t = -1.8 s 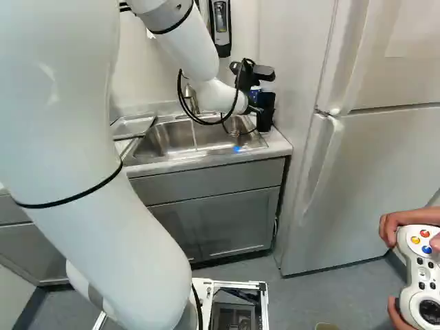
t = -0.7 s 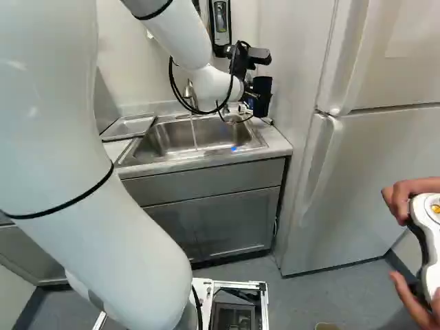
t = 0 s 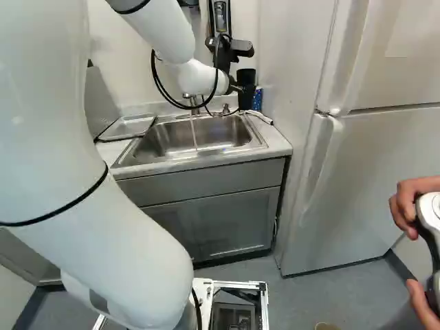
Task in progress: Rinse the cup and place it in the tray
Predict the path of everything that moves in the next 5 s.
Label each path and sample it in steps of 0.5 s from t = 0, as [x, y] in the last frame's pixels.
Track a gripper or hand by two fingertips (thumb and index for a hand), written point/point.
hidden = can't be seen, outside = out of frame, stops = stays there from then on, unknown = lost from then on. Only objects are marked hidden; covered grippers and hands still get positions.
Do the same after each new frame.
dark plastic cup: [245, 89] [242, 93] [239, 100] [235, 106] [229, 109] [223, 110] [216, 115] [210, 120] [201, 126] [193, 130] [191, 131]
black robot gripper: [253, 89]/[241, 85] [250, 93]/[237, 88] [247, 99]/[234, 94] [242, 105]/[229, 101] [236, 107]/[223, 103] [231, 108]/[217, 105] [226, 111]/[210, 110] [219, 114]/[203, 115] [209, 118]/[194, 121] [201, 122]/[185, 124] [199, 124]/[183, 125]

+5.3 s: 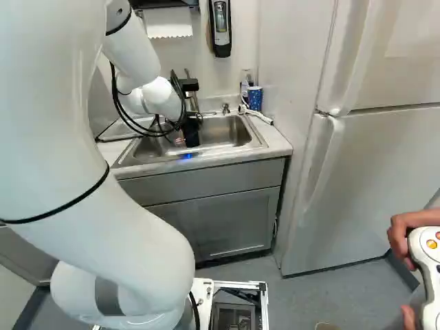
dark plastic cup: [190, 131] [190, 131] [190, 131] [190, 131] [190, 131] [190, 131] [190, 131] [190, 131] [190, 131] [187, 131] [178, 129]
black robot gripper: [199, 124]/[183, 124] [199, 124]/[182, 124] [199, 124]/[182, 124] [199, 124]/[182, 124] [199, 124]/[182, 124] [199, 124]/[182, 124] [199, 124]/[182, 124] [199, 124]/[182, 124] [199, 124]/[182, 124] [196, 124]/[180, 124] [186, 123]/[170, 123]
hand on the left: outside outside [423, 250]/[390, 252] [398, 245]/[378, 248] [392, 252]/[378, 253] [394, 251]/[375, 252] [397, 248]/[372, 249] [400, 245]/[370, 247] [399, 244]/[370, 246] [396, 244]/[367, 246] [390, 247]/[363, 246]
hand on the right: outside outside [437, 285]/[397, 297] [418, 271]/[387, 285] [420, 272]/[390, 291] [418, 269]/[389, 290] [416, 266]/[385, 286] [414, 262]/[382, 283] [412, 262]/[382, 282] [411, 268]/[381, 282] [408, 271]/[377, 286]

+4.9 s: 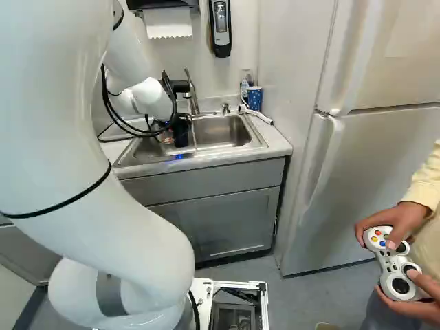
dark plastic cup: [180, 131] [169, 124] [162, 117] [160, 112] [158, 106] [156, 101] [155, 97] [154, 95] stops
black robot gripper: [188, 124]/[172, 124] [178, 118]/[161, 118] [170, 111]/[154, 113] [169, 106]/[152, 108] [167, 101]/[150, 102] [165, 95]/[148, 97] [164, 92]/[147, 94] [163, 91]/[146, 91] [163, 90]/[146, 88] [162, 92]/[147, 86] [161, 95]/[147, 85]
hand on the left: [390, 247]/[363, 246] [389, 247]/[362, 246] [387, 246]/[361, 245] [384, 242]/[359, 242] [386, 242]/[357, 240] [386, 240]/[354, 238] [382, 237]/[353, 237] [379, 234]/[354, 238] [376, 231]/[355, 239] [375, 229]/[358, 239] [374, 228]/[361, 239]
hand on the right: [408, 272]/[377, 286] [408, 270]/[376, 286] [406, 267]/[375, 285] [403, 263]/[372, 281] [400, 261]/[368, 279] [395, 263]/[365, 277] [388, 268]/[363, 276] [385, 270]/[362, 276] [382, 272]/[362, 276] [384, 271]/[364, 275] [386, 269]/[367, 273]

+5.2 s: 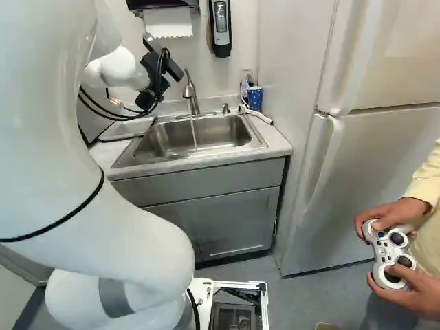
black robot gripper: [161, 96]/[148, 84] [158, 97]/[149, 83] [155, 98]/[151, 83] [152, 99]/[152, 83] [150, 100]/[153, 83] [148, 100]/[154, 84] [152, 100]/[152, 83] [155, 98]/[150, 82] [158, 97]/[149, 83] [160, 95]/[148, 84] [162, 93]/[147, 85]
hand on the left: [373, 228]/[362, 239] [373, 229]/[363, 240] [373, 230]/[363, 241] [373, 231]/[363, 242] [371, 230]/[362, 241] [369, 230]/[360, 241] [371, 234]/[366, 246] [379, 249]/[374, 258] [379, 255]/[374, 260] [375, 251]/[371, 258] [374, 250]/[371, 257]
hand on the right: [386, 269]/[368, 273] [387, 270]/[369, 274] [388, 271]/[370, 275] [388, 273]/[370, 276] [389, 277]/[369, 276] [389, 281]/[368, 276] [395, 286]/[376, 280] [406, 300]/[387, 293] [406, 304]/[388, 297] [400, 300]/[383, 294] [398, 298]/[383, 293]

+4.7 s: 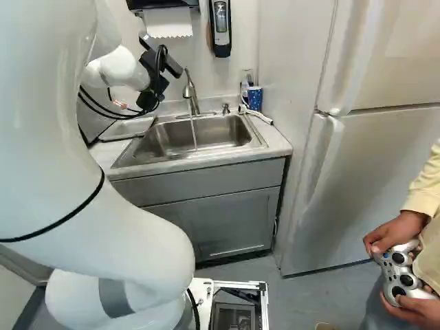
dark plastic cup: [152, 92] [153, 93] [153, 93] [153, 93] [148, 92] [139, 93] [132, 96] [127, 100] [125, 105] [126, 110] [127, 114]
black robot gripper: [161, 94]/[147, 84] [163, 92]/[147, 86] [163, 90]/[146, 88] [163, 88]/[146, 89] [157, 87]/[140, 90] [147, 87]/[131, 91] [141, 90]/[124, 95] [135, 94]/[119, 99] [133, 99]/[117, 104] [135, 104]/[118, 109] [136, 108]/[119, 113]
hand on the left: [373, 250]/[370, 256] [375, 250]/[372, 257] [377, 250]/[375, 258] [385, 250]/[374, 256] [399, 261]/[374, 256] [399, 261]/[374, 258] [394, 259]/[374, 257] [392, 257]/[374, 256] [390, 254]/[374, 257] [386, 246]/[374, 257] [383, 244]/[373, 257]
hand on the right: [397, 298]/[382, 293] [399, 297]/[384, 293] [401, 297]/[386, 293] [404, 276]/[386, 294] [406, 283]/[395, 305] [408, 285]/[396, 307] [407, 282]/[397, 309] [406, 280]/[398, 310] [405, 279]/[397, 310] [403, 279]/[397, 309] [403, 277]/[386, 298]

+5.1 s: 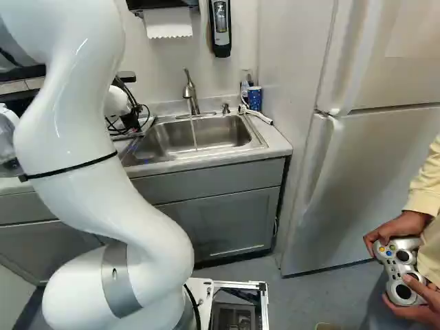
black robot gripper: [136, 109]/[120, 113] [143, 108]/[115, 114] [143, 102]/[112, 109] [141, 96]/[110, 102] [141, 89]/[110, 95] [141, 82]/[110, 87] [144, 74]/[113, 80] [151, 68]/[119, 72] [159, 60]/[126, 63] [168, 54]/[136, 57] [177, 54]/[145, 56]
hand on the left: [383, 244]/[373, 256] [381, 246]/[372, 252] [397, 216]/[372, 219] [418, 178]/[372, 179] [430, 157]/[374, 157] [436, 148]/[376, 147] [439, 141]/[379, 142] [438, 140]/[379, 141] [435, 139]/[379, 143] [434, 141]/[382, 144] [437, 143]/[384, 145]
hand on the right: [404, 276]/[384, 295] [405, 268]/[381, 288] [394, 242]/[380, 259] [381, 212]/[380, 225] [377, 193]/[379, 207] [378, 183]/[377, 198] [380, 176]/[377, 191] [378, 174]/[376, 188] [377, 175]/[377, 189] stops

